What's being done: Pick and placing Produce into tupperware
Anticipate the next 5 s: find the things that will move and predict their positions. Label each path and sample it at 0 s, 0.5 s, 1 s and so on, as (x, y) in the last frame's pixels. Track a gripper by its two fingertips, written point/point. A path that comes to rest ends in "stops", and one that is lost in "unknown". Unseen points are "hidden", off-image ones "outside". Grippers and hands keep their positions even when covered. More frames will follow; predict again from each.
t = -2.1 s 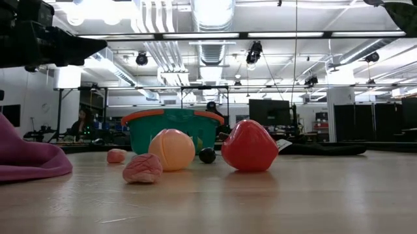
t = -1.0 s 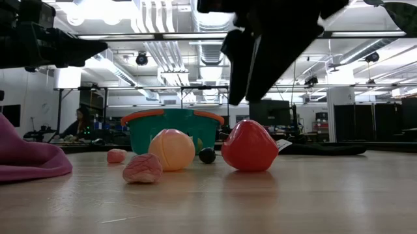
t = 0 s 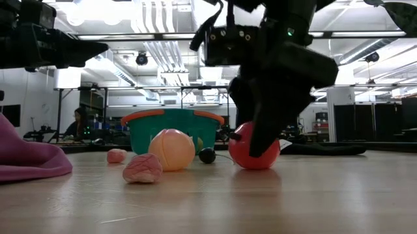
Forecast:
red toy pepper: (254, 146) (254, 146) (254, 146) (253, 138) (211, 79) (183, 62) (182, 87) (182, 111) hidden hidden (188, 138)
robot's right gripper: (252, 156)/(238, 147) (250, 161)/(237, 152) (250, 161)/(238, 153) (249, 152)/(238, 147) (199, 78)/(198, 86) (172, 59)/(178, 64) (170, 84)/(179, 88) (171, 108)/(181, 109) (177, 119)/(185, 117) (181, 121)/(190, 118) (183, 84)/(191, 88)

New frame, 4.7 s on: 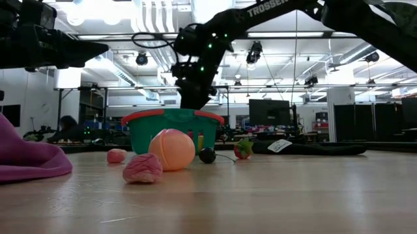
robot's right gripper: (182, 116)/(191, 115) (188, 55)/(194, 63) outside/(216, 17) (238, 52)/(236, 62) (245, 110)/(241, 111) (241, 124)/(235, 120) (240, 139)/(235, 132) (237, 145)/(232, 137) (234, 150)/(230, 141) (239, 153)/(234, 145) (239, 152)/(237, 148)

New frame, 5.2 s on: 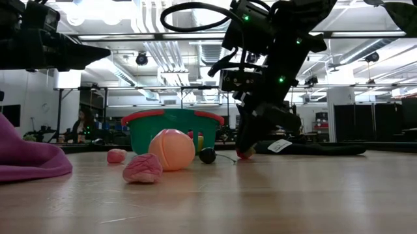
toy strawberry: (245, 150) (248, 150) (241, 128) (220, 95) (198, 65) (197, 62) (198, 66) (197, 73) (186, 96) hidden hidden
robot's right gripper: (239, 151)/(237, 148) (237, 148)/(237, 148) (232, 131)/(232, 131) (207, 84)/(207, 84) (190, 46)/(190, 46) (189, 45)/(189, 45) (192, 51)/(192, 51) (193, 58)/(193, 58) (180, 81)/(180, 81) (180, 104)/(180, 104) (186, 109)/(186, 109)

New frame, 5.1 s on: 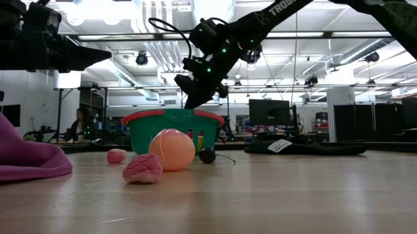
robot's right gripper: (186, 109)/(186, 109) (180, 107)/(186, 108) (178, 14)/(184, 34) (225, 19)/(222, 32) (225, 93)/(223, 96) (229, 147)/(229, 145) (220, 153)/(221, 151) (223, 168)/(224, 163) (224, 167)/(224, 165) (225, 166)/(225, 166) (223, 150)/(223, 150)

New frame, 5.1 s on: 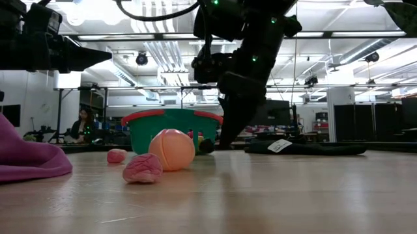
dark toy cherry: (207, 146) (200, 105) (188, 82) (185, 87) hidden hidden hidden hidden hidden hidden hidden
robot's right gripper: (222, 147)/(222, 147) (213, 106)/(213, 106) (196, 75)/(196, 75) (195, 89)/(195, 89) (190, 101)/(190, 101) (189, 113)/(189, 113) (191, 113)/(191, 113) (187, 106)/(194, 107) (180, 24)/(188, 39) outside outside

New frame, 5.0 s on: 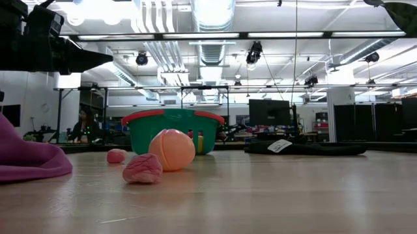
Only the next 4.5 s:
robot's left gripper: (112, 62)/(112, 62) (112, 62)/(112, 62) (112, 63)/(112, 63) (112, 64)/(112, 64) (112, 64)/(112, 64) (112, 65)/(112, 65) (112, 57)/(112, 57) (112, 41)/(110, 35) (111, 10)/outside (143, 55)/(142, 50)
robot's right gripper: outside outside outside (303, 33)/(303, 33) (327, 34)/(327, 34) (340, 48)/(340, 48) (338, 57)/(338, 57) stops

